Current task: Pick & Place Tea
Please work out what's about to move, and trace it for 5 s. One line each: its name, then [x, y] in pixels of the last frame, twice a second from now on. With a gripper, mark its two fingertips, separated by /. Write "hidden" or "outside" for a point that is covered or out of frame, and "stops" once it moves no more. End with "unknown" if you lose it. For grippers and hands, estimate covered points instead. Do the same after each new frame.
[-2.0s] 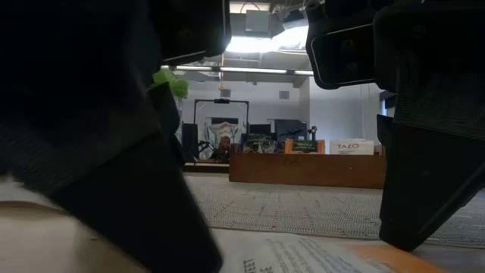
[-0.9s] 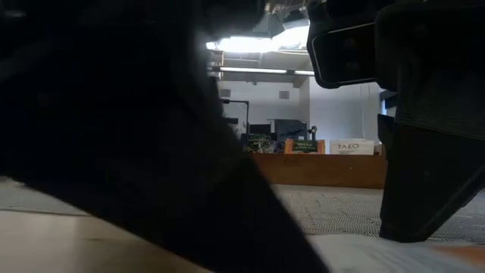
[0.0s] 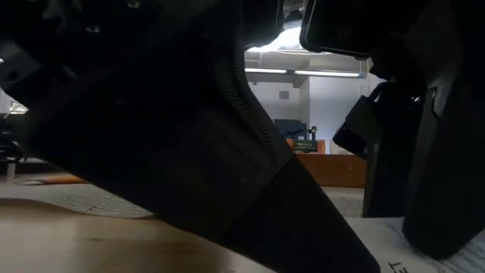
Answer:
white and orange Tazo tea packet: [432, 254] [432, 246] [402, 180] [372, 114] [348, 63] [345, 68] [347, 55] [360, 40] [362, 28] [366, 28] [366, 38]
robot's left gripper: outside outside [265, 91]/[264, 90] [280, 34]/[280, 34] [306, 77]/[306, 77] [318, 88]/[327, 82] [318, 77]/[329, 71] [343, 60]/[353, 49] [352, 53]/[361, 40] [353, 51]/[358, 44] [356, 48]/[356, 48]
robot's right gripper: [414, 252]/[374, 253] [395, 252]/[390, 252] [431, 198]/[428, 198] [353, 56]/[351, 57] [340, 52]/[339, 53] [338, 57]/[338, 57] [339, 42]/[339, 43] [350, 28]/[350, 29] [358, 16]/[357, 18] [360, 17]/[360, 18] [368, 10]/[363, 16]

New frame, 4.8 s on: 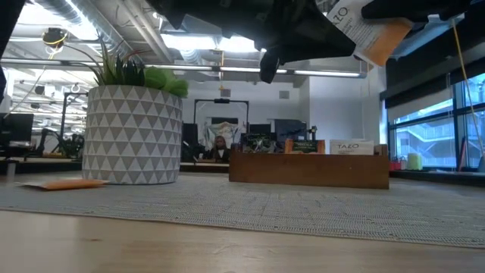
white and orange Tazo tea packet: [368, 30] [364, 50] [333, 93] [332, 85] [331, 86] [330, 88] [329, 89] [327, 89] [327, 88] [353, 75] [355, 110]
robot's left gripper: [355, 48]/[355, 48] [347, 66]/[347, 66] [310, 106]/[310, 106] [304, 97]/[304, 97] [301, 100]/[301, 100] [296, 101]/[296, 101] [296, 99]/[296, 99] [295, 99]/[295, 98] [294, 99]/[295, 97] [295, 84]/[295, 84] [336, 38]/[336, 37]
robot's right gripper: [363, 14]/[361, 17] outside/[368, 11] [359, 20]/[346, 45] [328, 37]/[319, 63] [333, 67]/[330, 73] [329, 61]/[327, 66] [316, 38]/[310, 55] [318, 50]/[313, 61] [311, 53]/[310, 54] [349, 45]/[349, 45] [362, 85]/[362, 85]

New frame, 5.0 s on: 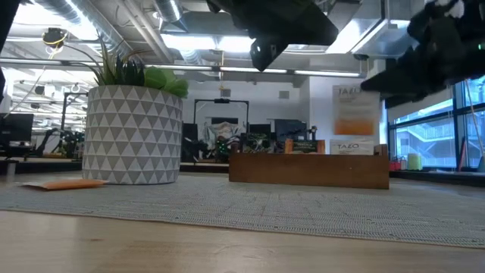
white and orange Tazo tea packet: [355, 110] [359, 131] [356, 140] [354, 149] [351, 159] stops
robot's left gripper: [336, 38]/[336, 37] [336, 38]/[337, 36] [336, 39]/[336, 37] [335, 41]/[335, 39] [332, 42]/[332, 41] [321, 53]/[321, 51] [262, 85]/[262, 85] [101, 92]/[101, 91] [34, 59]/[34, 59] [14, 80]/[4, 70] outside
robot's right gripper: [362, 85]/[362, 85] [367, 110]/[367, 110] [366, 116]/[366, 116] [356, 112]/[356, 112] [356, 135]/[356, 135] [356, 135]/[356, 134] [346, 106]/[349, 103] [339, 76]/[337, 80] [338, 68]/[337, 78] [274, 12]/[270, 26] [159, 5]/[159, 24]

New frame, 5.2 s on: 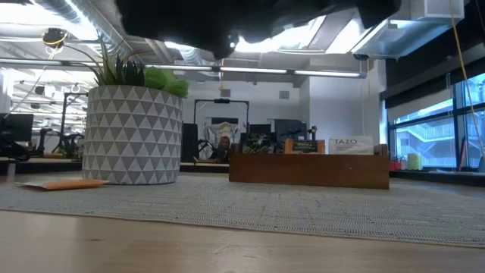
peach-orange tea packet with dark label: hidden hidden hidden hidden hidden [23, 91] [135, 80] [248, 77] [264, 82] [266, 81] [269, 80]
robot's left gripper: outside outside outside outside outside outside [154, 60]/[154, 60] [259, 66]/[259, 66] [255, 74]/[255, 74] [259, 69]/[259, 69] [263, 65]/[263, 65]
robot's right gripper: [126, 10]/[131, 28] [104, 2]/[113, 20] [103, 4]/[112, 23] [91, 73]/[102, 79] [97, 85]/[106, 89] [157, 66]/[156, 72] [264, 48]/[256, 61] [294, 31]/[288, 50] [272, 43]/[273, 54] [265, 42]/[267, 55] [267, 52]/[268, 53]

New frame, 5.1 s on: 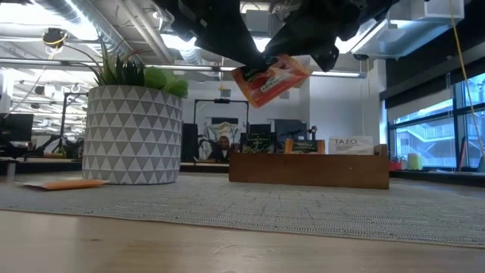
white and orange Tazo tea packet: [351, 159] [351, 159] [351, 159] [351, 159] [351, 159] [351, 159] [351, 159] [351, 159] [351, 159] [350, 159] [340, 160]
peach-orange tea packet with dark label: [270, 80] [293, 70] [317, 61] [309, 96] [303, 128] [304, 149] [306, 156] [304, 157] [304, 158] [305, 159] [297, 159]
robot's left gripper: [263, 65]/[263, 65] [255, 57]/[259, 55] [211, 13]/[217, 8] [213, 17]/[219, 13] [213, 19]/[219, 15] [213, 19]/[219, 15] [213, 20]/[218, 16] [213, 20]/[218, 16] [213, 20]/[218, 16] [213, 23]/[217, 17] [214, 25]/[218, 19]
robot's right gripper: [268, 53]/[268, 54] [273, 40]/[273, 41] [320, 33]/[320, 33] [316, 78]/[316, 78] [307, 109]/[307, 109] [308, 128]/[308, 128] [312, 137]/[312, 137] [311, 141]/[312, 140] [315, 118]/[321, 116] [355, 179]/[353, 177] [365, 200]/[363, 195]

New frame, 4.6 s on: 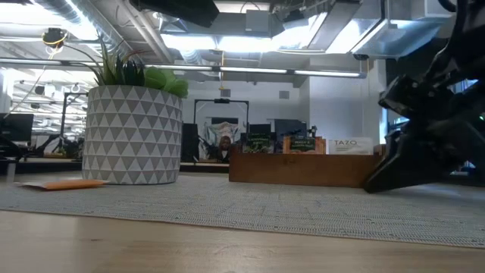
white and orange Tazo tea packet: [350, 159] [337, 160] [332, 160] stops
peach-orange tea packet with dark label: [305, 159] [295, 159] [291, 159] stops
wooden tea box: [308, 169] [299, 168] [295, 168] stops
robot's left gripper: [213, 24]/[217, 17] [214, 25]/[218, 19] [195, 36]/[194, 25] [54, 99]/[53, 93] outside outside outside outside outside outside outside
robot's right gripper: [363, 190]/[361, 187] [362, 198]/[360, 192] [342, 161]/[341, 158] [265, 72]/[262, 76] [94, 96]/[106, 97] outside/[17, 164] [18, 204]/[40, 197] [21, 206]/[43, 199] [22, 207]/[44, 200] stops

